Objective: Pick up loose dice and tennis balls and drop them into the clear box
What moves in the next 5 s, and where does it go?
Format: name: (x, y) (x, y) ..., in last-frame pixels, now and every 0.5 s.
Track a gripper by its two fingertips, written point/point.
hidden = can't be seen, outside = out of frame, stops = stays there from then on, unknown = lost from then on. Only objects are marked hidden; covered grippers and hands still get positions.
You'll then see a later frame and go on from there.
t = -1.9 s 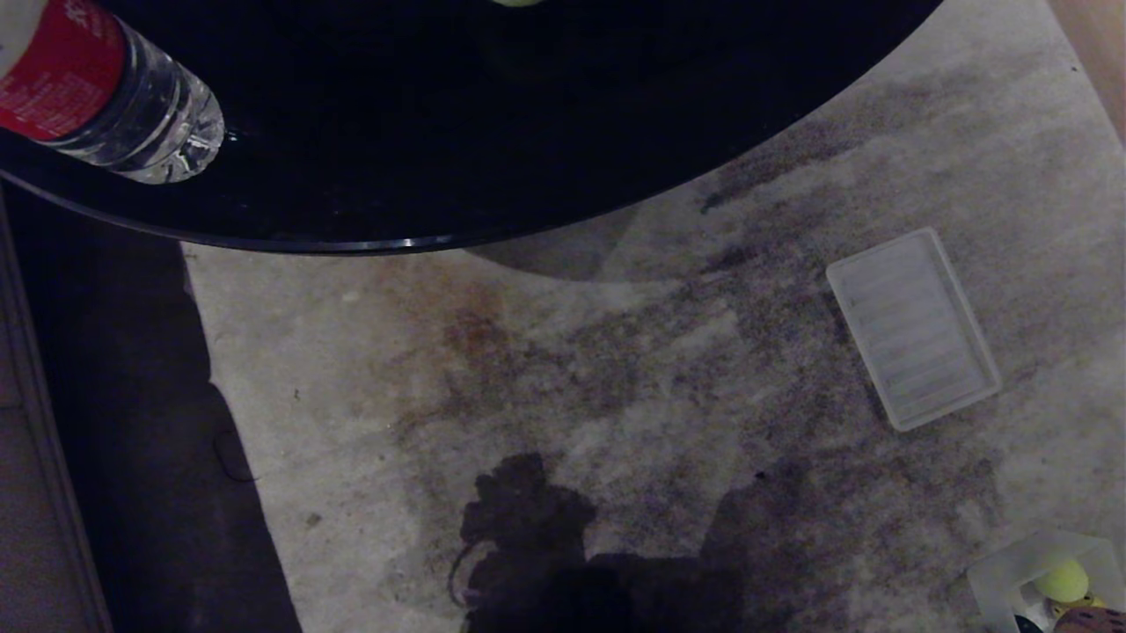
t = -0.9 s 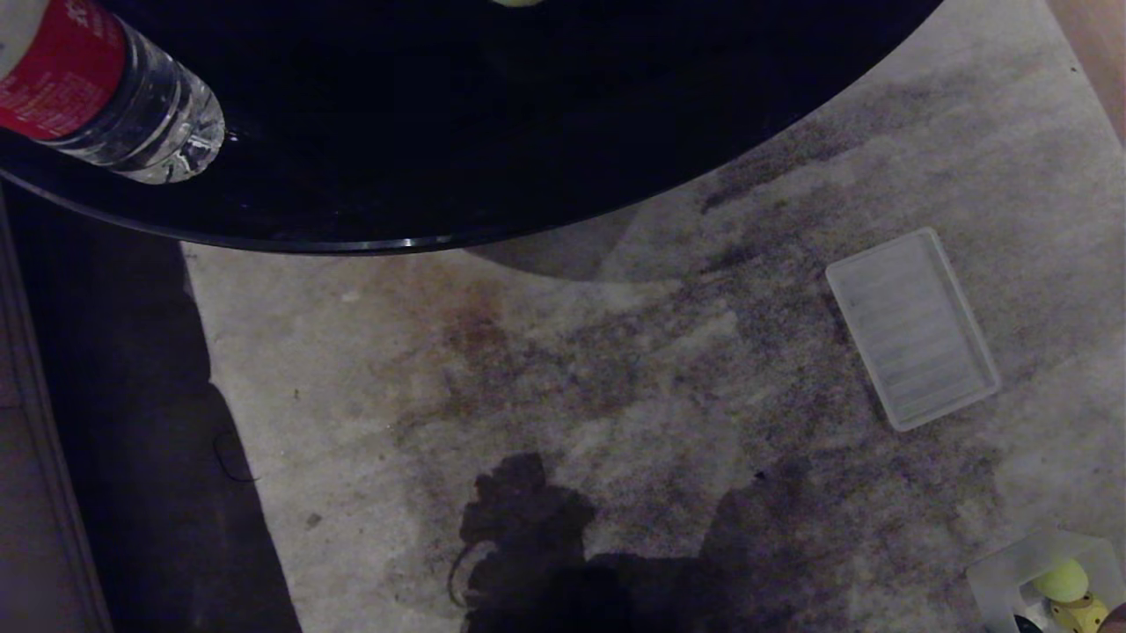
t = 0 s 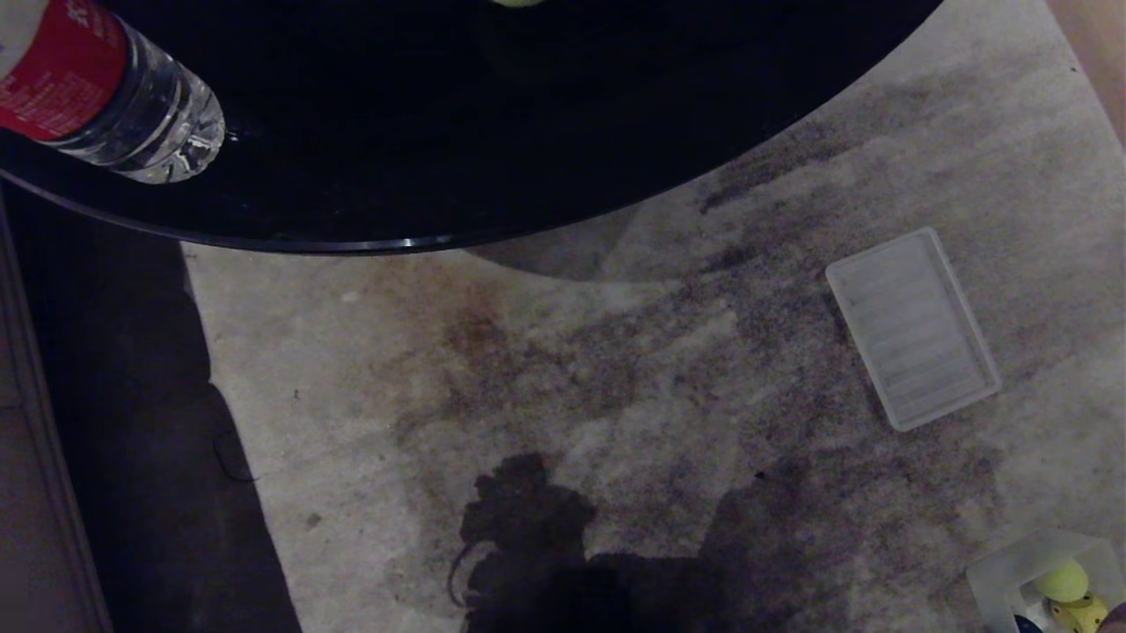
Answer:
tan die with black dots: (1119, 629) hidden hidden hidden hidden hidden hidden hidden hidden hidden (1027, 364)
robot's right gripper: outside outside outside outside outside outside outside outside outside outside (1081, 439)/outside

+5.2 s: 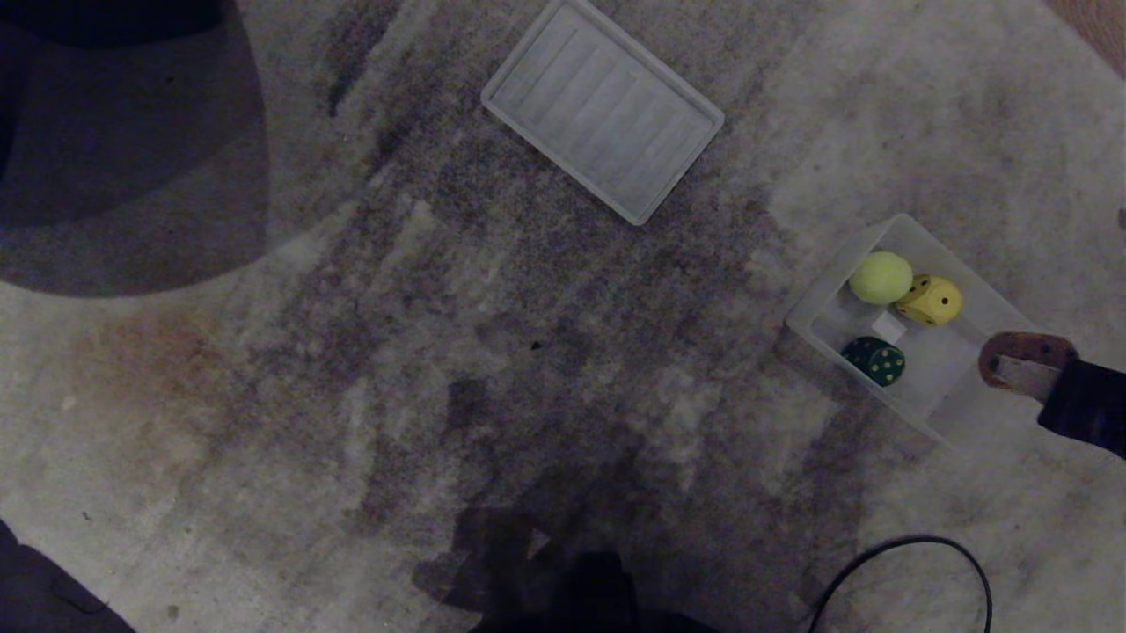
tan die with black dots: (1027, 364) (969, 355) (956, 379) (924, 396) (924, 396) (924, 396) (924, 396) (924, 396) (924, 396) (924, 396) (915, 401)
robot's right gripper: (1016, 402)/(1071, 417) (951, 389)/(997, 403) (950, 402)/(1017, 427) (981, 388)/(1038, 408) (1121, 429)/(1123, 429) outside outside outside outside outside outside

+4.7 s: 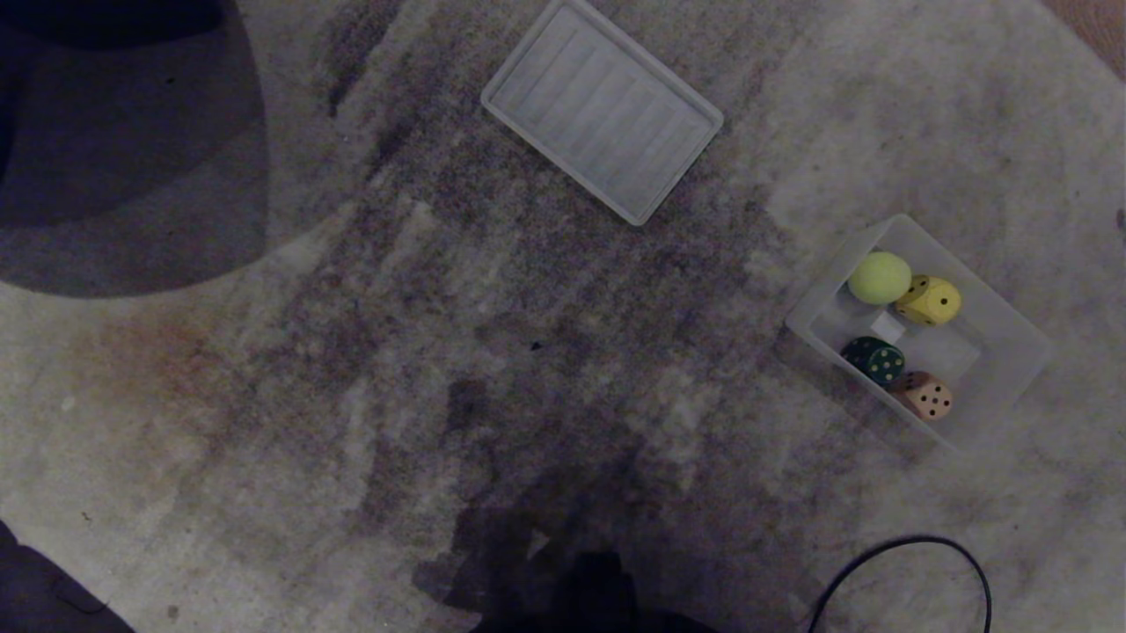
tan die with black dots: (924, 396) (910, 404) (891, 415) (872, 432) (858, 450) (847, 467) (835, 485) (827, 506) (821, 528) (817, 551) (815, 573)
red die: hidden hidden hidden (69, 5) (112, 38) (177, 87) (243, 136) (285, 178) (315, 216) (339, 251) (358, 280)

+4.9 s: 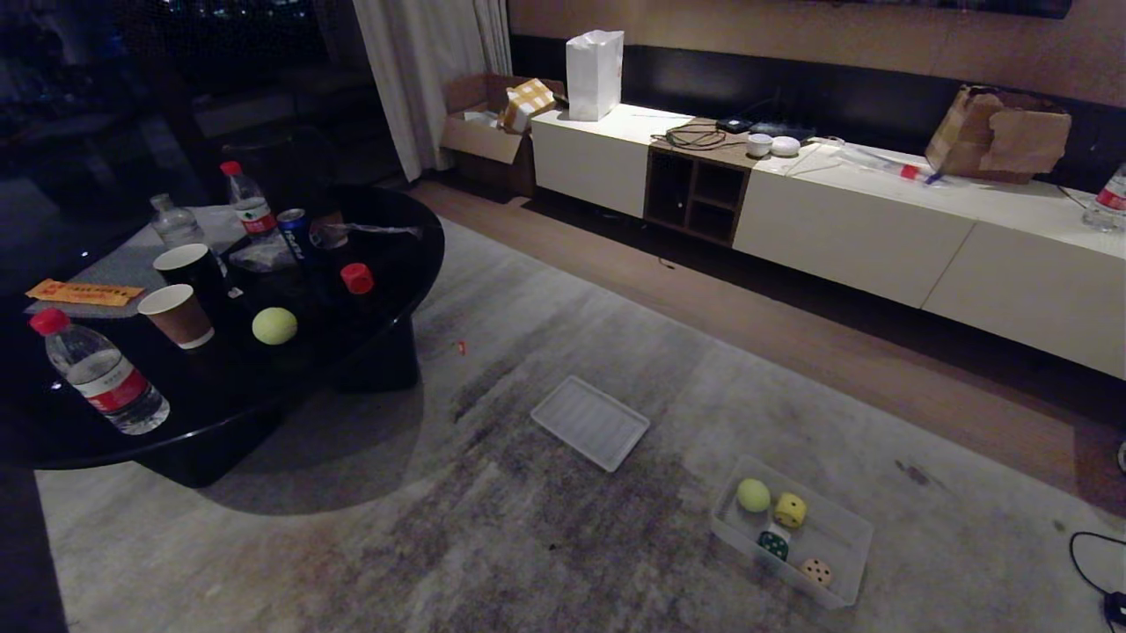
red die: (357, 278) (365, 294) (463, 281) (568, 265) (697, 269) (757, 276) (781, 296) (803, 325) (833, 364) (865, 406) (905, 459)

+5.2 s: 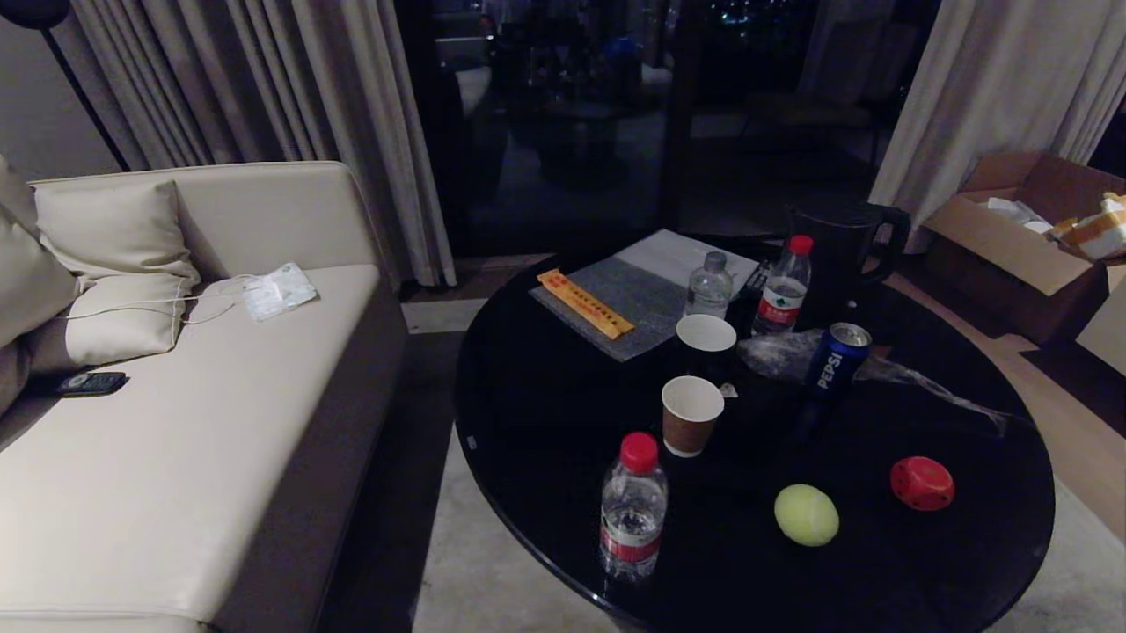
red die: (922, 484) (932, 495) (834, 459) (800, 438) (814, 430) (825, 424) (829, 422) (829, 422) (829, 422) (829, 422) (857, 428)
robot's right gripper: outside outside outside outside outside outside outside (1014, 446)/(1016, 446) (842, 446)/(882, 447) (807, 444)/(872, 444) (814, 451)/(855, 452)

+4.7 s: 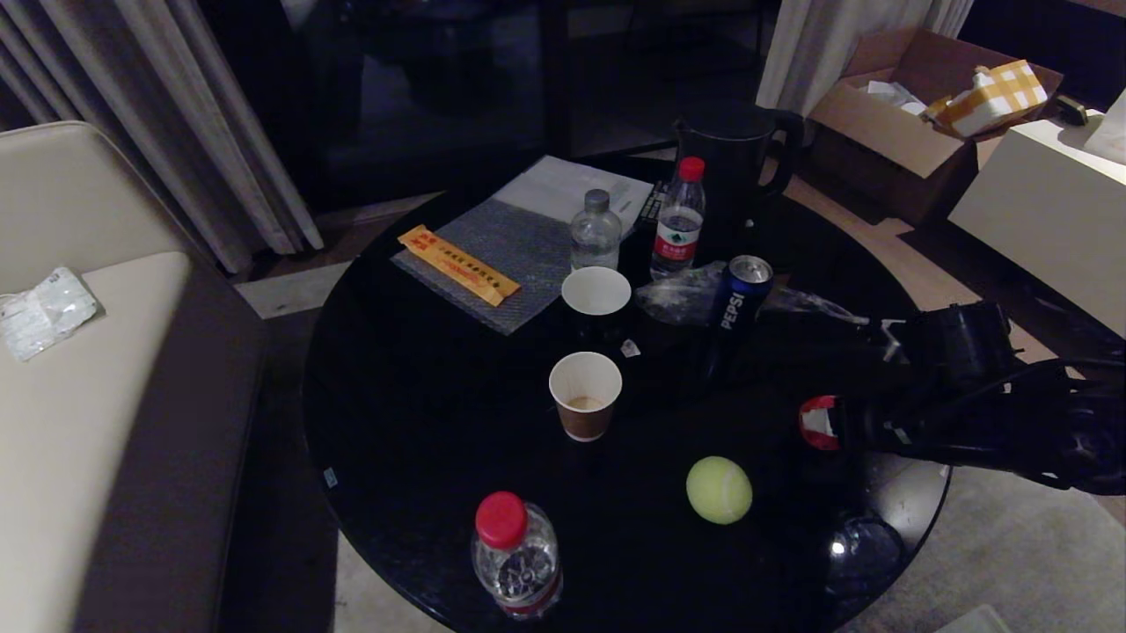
red die: (829, 422) (871, 431) (950, 480) (1091, 605) hidden hidden hidden hidden hidden hidden hidden
robot's right gripper: (804, 448)/(873, 450) (817, 450)/(857, 450) (907, 490)/(957, 490) outside outside outside stops

